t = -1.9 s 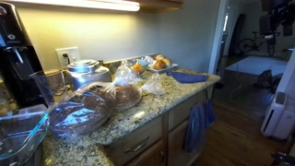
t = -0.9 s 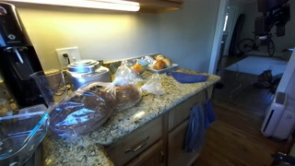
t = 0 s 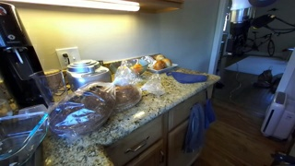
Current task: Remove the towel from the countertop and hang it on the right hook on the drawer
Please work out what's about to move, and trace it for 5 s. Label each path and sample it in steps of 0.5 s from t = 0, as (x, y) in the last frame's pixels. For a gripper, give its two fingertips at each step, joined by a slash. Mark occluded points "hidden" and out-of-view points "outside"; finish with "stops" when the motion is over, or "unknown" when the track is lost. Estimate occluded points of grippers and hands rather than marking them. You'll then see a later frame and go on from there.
gripper: (238, 53)/(230, 59) (237, 54)/(230, 59) (227, 54)/(222, 60) (214, 59)/(213, 64) (212, 59)/(211, 64) (212, 59)/(211, 64) (212, 59)/(211, 64) (212, 59)/(211, 64) (211, 59)/(210, 64) (202, 59)/(201, 64) (193, 61)/(192, 66)

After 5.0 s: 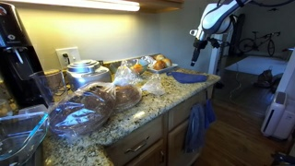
blue oven mitt: (188, 77) (188, 77) (188, 77) (188, 77) (188, 77) (188, 77) (188, 77) (193, 77) (202, 79) (206, 81) (207, 83)
gripper: (193, 61)/(192, 66) (191, 62)/(190, 67) (183, 65)/(182, 70) (179, 69)/(179, 74) (179, 72)/(179, 77) (177, 74)/(177, 76) (178, 74)/(178, 74) (183, 72)/(183, 72) (194, 70)/(194, 71) (197, 71)/(197, 72) (197, 73)/(197, 74)

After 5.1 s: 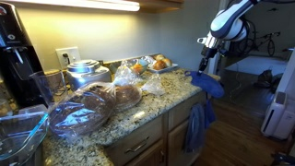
blue oven mitt: (207, 84) (217, 93) (224, 97) (230, 100) (239, 104) (245, 109) (238, 109) (231, 110) (227, 112) (226, 112) (224, 113)
gripper: (198, 75)/(198, 75) (211, 81)/(212, 82) (220, 85)/(220, 85) (220, 85)/(220, 86) (231, 92)/(231, 92) (236, 96)/(237, 96) (229, 96)/(229, 97) (224, 98)/(224, 99) (221, 100)/(221, 100) (221, 101)/(221, 102) (220, 103)/(220, 103)

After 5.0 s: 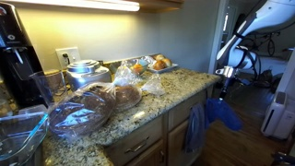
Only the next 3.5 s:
blue oven mitt: (224, 113) (224, 115) (224, 115) (225, 113) (226, 113) (224, 115) (217, 118) (212, 120)
gripper: (220, 103)/(220, 103) (219, 105)/(219, 105) (217, 105)/(217, 105) (219, 103)/(219, 104) (219, 102)/(219, 102) (218, 103)/(217, 104) (216, 104)/(215, 105) (215, 98)/(214, 103)

